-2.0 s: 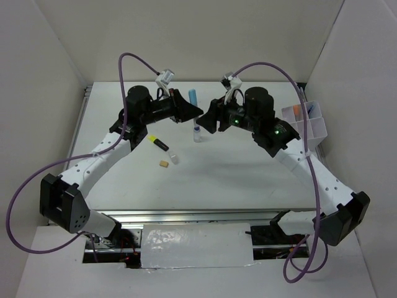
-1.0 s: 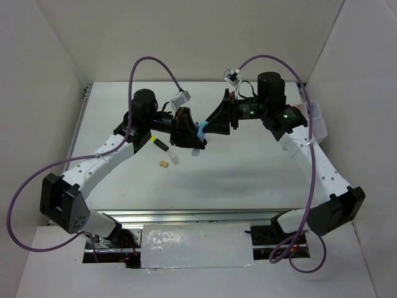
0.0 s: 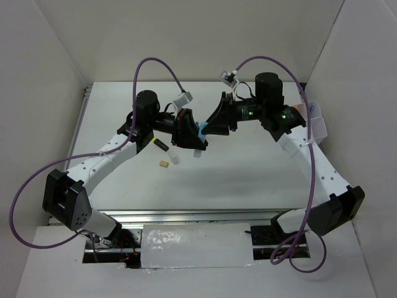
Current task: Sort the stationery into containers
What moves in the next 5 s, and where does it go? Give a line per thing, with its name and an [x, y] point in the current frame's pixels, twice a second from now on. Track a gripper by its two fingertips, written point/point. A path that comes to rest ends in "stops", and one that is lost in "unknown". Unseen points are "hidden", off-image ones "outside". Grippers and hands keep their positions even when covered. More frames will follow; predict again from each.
light blue highlighter: [200, 140] [201, 141] [223, 130] hidden hidden hidden [298, 117] stops
robot's left gripper: [208, 145]/[207, 148] [208, 146]/[207, 149] [197, 133]/[198, 142] [150, 92]/[164, 96] [149, 98]/[164, 102] [147, 101]/[162, 105] [138, 112]/[152, 115] [162, 136]/[171, 147] [171, 145]/[181, 157] [168, 146]/[178, 158] [168, 151]/[177, 162]
robot's right gripper: [201, 131]/[202, 126] [199, 131]/[200, 127] [216, 118]/[218, 116] [277, 107]/[281, 107] [302, 93]/[307, 94] [302, 94]/[307, 95] [300, 96]/[309, 98] [293, 94]/[306, 97] [287, 89]/[301, 90] [282, 94]/[295, 96] [280, 95]/[293, 96]

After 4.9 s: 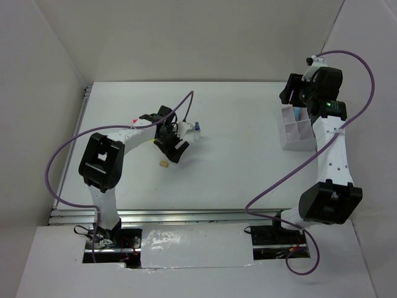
white eraser: hidden hidden hidden hidden [178, 124] [180, 124] [184, 129] [203, 117] [264, 107] hidden hidden
robot's left gripper: [168, 151]/[177, 162] [168, 153]/[176, 165] [169, 154]/[176, 166] [172, 155]/[176, 164] [172, 125]/[175, 126] [181, 123]/[178, 120] [186, 129]/[182, 126] [180, 123]/[176, 119] [155, 100]/[170, 104] [157, 114]/[173, 119] [157, 117]/[173, 121]
robot's right gripper: [280, 95]/[293, 96] [278, 97]/[291, 98] [277, 98]/[289, 99] [274, 99]/[286, 100] [240, 111]/[247, 104] [193, 138]/[198, 122] [183, 135]/[186, 123] [198, 123]/[200, 118] [275, 111]/[279, 110] [286, 106]/[290, 106] [286, 114]/[290, 113]

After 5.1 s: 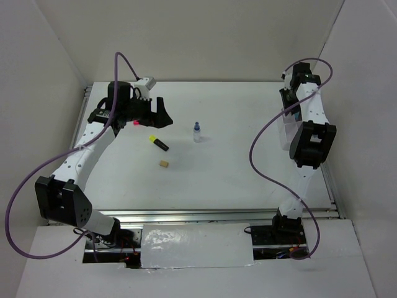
clear bottle with blue cap: [197, 132] [197, 132] [197, 132] [197, 132] [197, 132] [197, 132] [198, 132] [202, 138] [205, 150] stops
robot's left gripper: [157, 117]/[173, 121] [156, 118]/[172, 122] [151, 114]/[165, 120] [151, 119]/[161, 128] [184, 133]/[191, 143] [193, 130]/[200, 139] [201, 129]/[204, 133] [211, 138]/[209, 141] [214, 152]/[211, 153] stops
robot's right gripper: [287, 115]/[290, 115] [285, 117]/[293, 116] [276, 112]/[286, 111] [262, 111]/[272, 108] [262, 116]/[271, 113] [266, 116]/[276, 113] [263, 112]/[272, 109] [228, 117]/[233, 112] [214, 128]/[217, 123] [205, 132]/[208, 130] [202, 132]/[206, 129]

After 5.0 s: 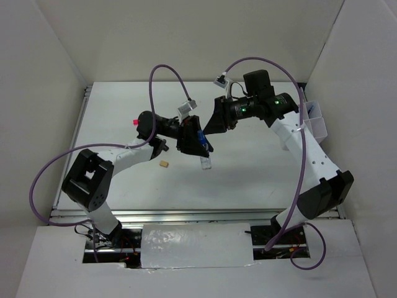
clear bottle with blue cap: [204, 150] [204, 151] [205, 151] [204, 151] [211, 145] [272, 127] [322, 124] [324, 123] [321, 124] hidden hidden
robot's left gripper: [213, 150]/[209, 155] [213, 151]/[210, 155] [213, 152]/[210, 156] [213, 152]/[209, 156] [209, 144]/[204, 153] [178, 125]/[187, 133] [169, 122]/[182, 129] [165, 119]/[179, 123] [162, 119]/[176, 122] [159, 118]/[174, 120] [152, 118]/[166, 121]
robot's right gripper: [202, 132]/[206, 130] [200, 129]/[204, 125] [197, 136]/[199, 131] [198, 138]/[199, 136] [208, 127]/[209, 126] [271, 110]/[275, 110] [333, 107]/[337, 108] [338, 102]/[341, 104] [332, 107]/[336, 108] [329, 109]/[333, 111] [318, 106]/[327, 110]

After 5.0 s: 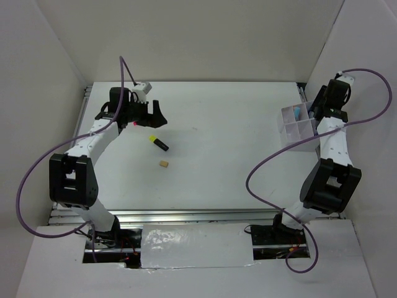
pink and black highlighter: [145, 121] [145, 121] [145, 121] [146, 122] [149, 132] [153, 111] [163, 126] [161, 123] [161, 123] [162, 122] [172, 116]
robot's left gripper: [152, 118]/[166, 121] [138, 99]/[147, 105] [147, 116]/[154, 124] [149, 118]/[154, 124] [151, 130]/[154, 132] [154, 105]/[158, 101] [160, 122]/[162, 116] [159, 122]/[158, 115] [160, 120]/[159, 113] [160, 120]/[159, 113] [153, 126]/[150, 105]
robot's right gripper: [318, 106]/[327, 110] [278, 103]/[287, 102] [273, 108]/[282, 107] [272, 108]/[281, 107] [250, 109]/[258, 106] [207, 128]/[215, 116] [177, 117]/[188, 113] [166, 128]/[179, 121] [157, 125]/[169, 119] [161, 124]/[165, 122] [169, 121]/[171, 120]

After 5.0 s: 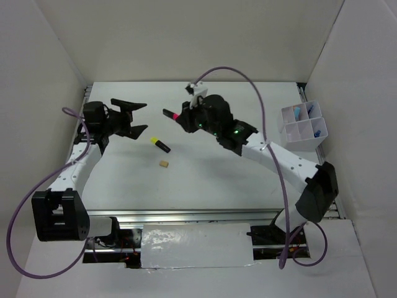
pink and black highlighter: [172, 115] [259, 109] [316, 117] [306, 125] [306, 135] stops
yellow and black highlighter: [161, 145] [161, 145] [161, 145] [161, 145] [161, 145] [161, 145] [161, 144] [158, 141] [158, 140] [160, 138] [166, 138]
robot's left gripper: [147, 125]/[146, 105] [146, 112]/[161, 104] [146, 112]/[163, 109] [147, 112]/[162, 112] [143, 124]/[155, 123] [150, 147]/[163, 143] [163, 147]/[177, 144] [158, 145]/[172, 142] [153, 139]/[170, 137] [155, 135]/[171, 131] [163, 139]/[174, 138]
robot's right gripper: [177, 118]/[179, 117] [287, 117]/[290, 116] [316, 117]/[318, 117] [309, 121]/[311, 121] [301, 124]/[312, 123] [289, 112]/[302, 110] [280, 107]/[292, 104] [276, 107]/[289, 104] [276, 108]/[288, 106] [275, 111]/[288, 108] [275, 111]/[287, 109]

